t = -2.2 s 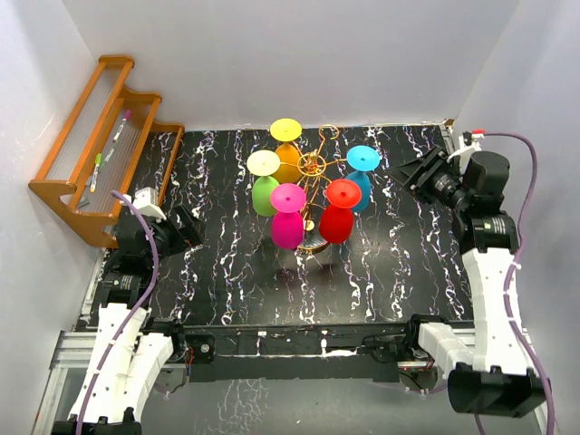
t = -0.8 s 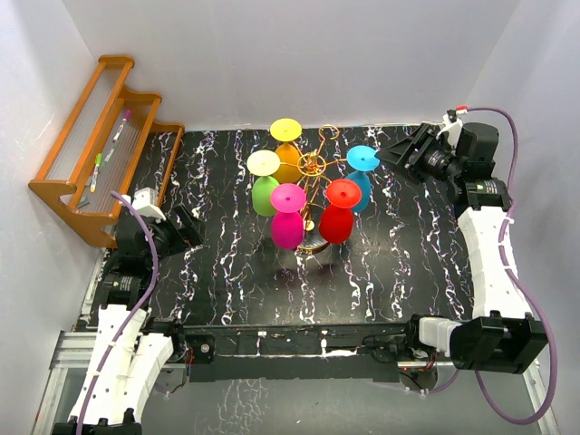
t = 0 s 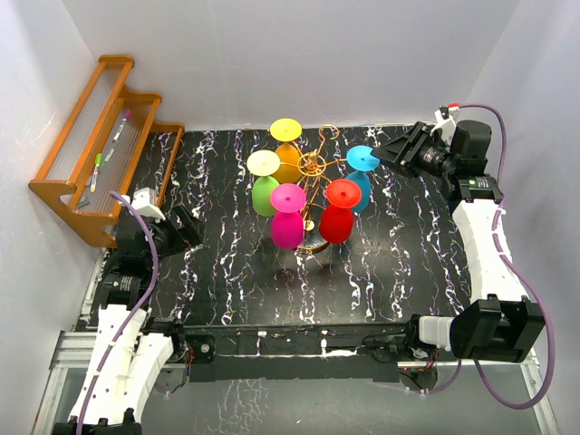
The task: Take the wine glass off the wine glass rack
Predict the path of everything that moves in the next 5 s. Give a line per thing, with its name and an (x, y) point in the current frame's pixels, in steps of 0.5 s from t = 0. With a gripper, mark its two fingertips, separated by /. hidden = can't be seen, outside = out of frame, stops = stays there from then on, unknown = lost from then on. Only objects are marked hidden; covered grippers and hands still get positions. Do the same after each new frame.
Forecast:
blue plastic wine glass: (360, 180) (360, 180) (364, 176) (363, 169) (353, 168) (346, 172) (361, 178) (370, 153) (367, 119) (292, 129) (242, 160)
robot's left gripper: (174, 232)/(203, 222) (174, 232)/(203, 222) (174, 232)/(203, 222) (174, 232)/(203, 222) (174, 232)/(203, 222) (174, 232)/(203, 222) (174, 232)/(203, 222) (174, 232)/(203, 222) (175, 232)/(200, 223) (170, 208)/(192, 198) (179, 222)/(195, 211)
robot's right gripper: (373, 151)/(379, 158) (369, 155)/(374, 160) (372, 155)/(374, 157) (369, 149)/(370, 150) (361, 148)/(361, 149) (350, 152)/(351, 153) (363, 158)/(364, 159) (383, 154)/(384, 155) (369, 121)/(371, 120) (289, 135)/(290, 133) (235, 192)/(236, 189)

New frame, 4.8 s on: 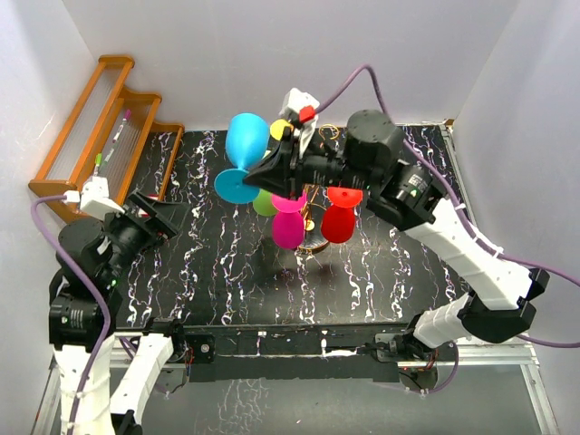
blue plastic wine glass: (244, 154) (240, 168) (229, 191) (225, 200) (223, 216) (222, 223) (222, 221) (231, 217) (240, 239) (244, 254) (242, 259)
robot's left gripper: (168, 215)/(187, 203) (191, 227)/(203, 225) (205, 228)/(213, 234) (211, 227)/(215, 233) (215, 232)/(216, 232) (215, 232)/(215, 233) (213, 236)/(214, 237) (193, 224)/(202, 229) (177, 229)/(190, 221) (187, 242)/(201, 234) (192, 253)/(207, 244)
robot's right gripper: (243, 177)/(244, 174) (235, 197)/(236, 194) (232, 220)/(232, 217) (228, 226)/(228, 223) (224, 232)/(225, 221) (236, 249)/(237, 229) (222, 249)/(222, 239) (222, 248)/(223, 245) (257, 283)/(258, 280) (258, 300)/(258, 297) (264, 292)/(263, 290)

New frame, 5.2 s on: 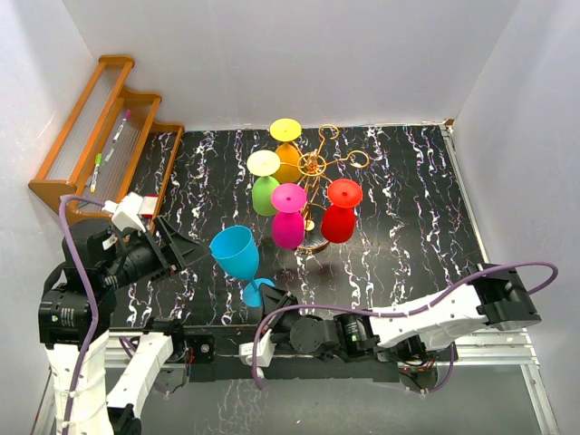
blue plastic wine glass: (240, 261) (232, 268) (221, 266) (201, 237) (183, 210) (177, 191) stops
robot's left gripper: (194, 257)/(209, 248) (197, 258)/(210, 250) (203, 257)/(204, 257) (188, 242)/(189, 241) (157, 210)/(159, 209) (155, 189)/(156, 189) (153, 188)/(168, 182) (139, 185)/(165, 170) (162, 202)/(187, 194) (171, 202)/(195, 195) (175, 203)/(198, 196)
robot's right gripper: (260, 288)/(259, 286) (257, 287)/(256, 286) (255, 286)/(253, 285) (266, 291)/(257, 277) (263, 293)/(261, 271) (272, 294)/(275, 269) (276, 292)/(284, 266) (266, 286)/(277, 258) (240, 231)/(252, 212) (322, 101)/(327, 100) (392, 148)/(406, 160)

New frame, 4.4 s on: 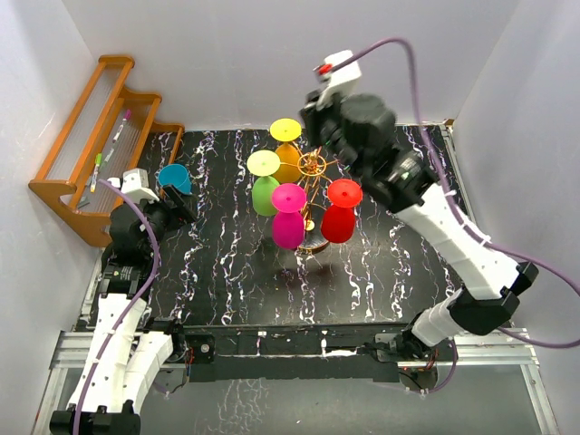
red plastic wine glass: (339, 213) (339, 213) (339, 213) (339, 213) (340, 212) (347, 205) (353, 198) (345, 195) (335, 195) (323, 197) (327, 206)
robot's right gripper: (302, 111)/(306, 110) (392, 139)/(407, 151) (374, 176)/(382, 185) (351, 190)/(359, 195) (349, 191)/(355, 195) (353, 188)/(356, 189) (353, 186)/(354, 187) (348, 182)/(349, 183) (334, 182)/(334, 183) (322, 182)/(323, 182) (322, 194)/(323, 194)

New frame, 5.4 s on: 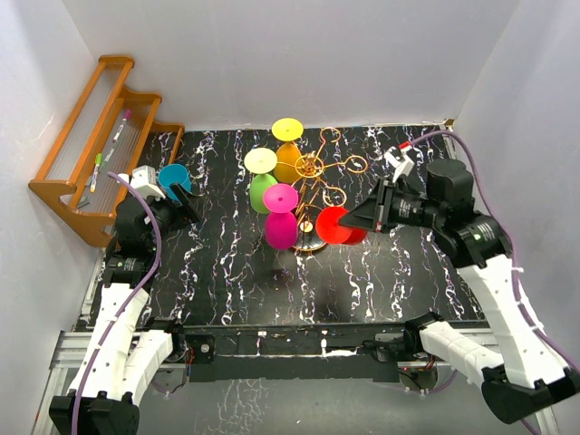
red plastic wine glass: (343, 226) (372, 184) (324, 145) (261, 149) (244, 174) (226, 199) (226, 203) (228, 205) (231, 212) (237, 239) (244, 258)
robot's left gripper: (180, 204)/(202, 197) (181, 205)/(203, 198) (204, 206)/(218, 208) (206, 209)/(216, 217) (221, 224)/(225, 237) (230, 228)/(230, 229) (230, 239)/(230, 240) (230, 245)/(231, 246) (225, 234)/(232, 248) (190, 222)/(203, 224) (197, 241)/(212, 236)
robot's right gripper: (339, 219)/(341, 219) (371, 200)/(372, 198) (335, 158)/(336, 156) (250, 177)/(251, 175) (229, 203)/(230, 201) (223, 220)/(225, 216) (234, 246)/(237, 236) (226, 243)/(227, 238) (234, 238)/(235, 236) (244, 309)/(244, 305) (263, 294)/(262, 292)

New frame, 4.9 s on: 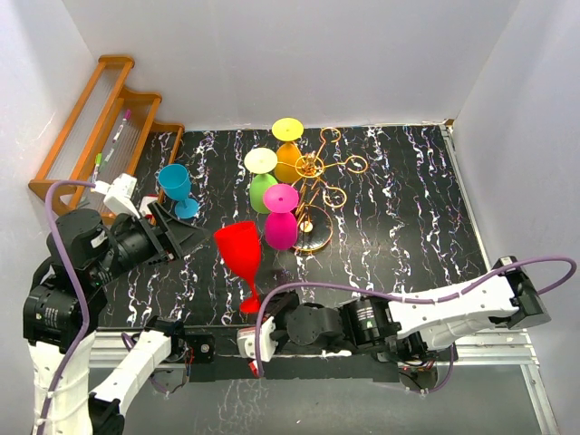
red plastic wine glass: (242, 259) (249, 255) (240, 255) (233, 261) (226, 254) (211, 224) (209, 200) (208, 186) stops
robot's left gripper: (195, 236)/(210, 231) (199, 247)/(214, 241) (201, 249)/(217, 242) (205, 254)/(220, 247) (209, 251)/(211, 251) (188, 221)/(189, 220) (186, 192)/(188, 191) (191, 178)/(192, 178) (191, 183)/(196, 183) (185, 174)/(200, 171) (172, 194)/(186, 189)
robot's right gripper: (259, 300)/(258, 297) (267, 286)/(267, 284) (261, 284)/(260, 282) (257, 284)/(256, 283) (264, 280)/(258, 272) (289, 281)/(284, 268) (299, 276)/(302, 260) (318, 277)/(324, 261) (322, 274)/(331, 258) (319, 273)/(329, 257) (293, 253)/(310, 236)

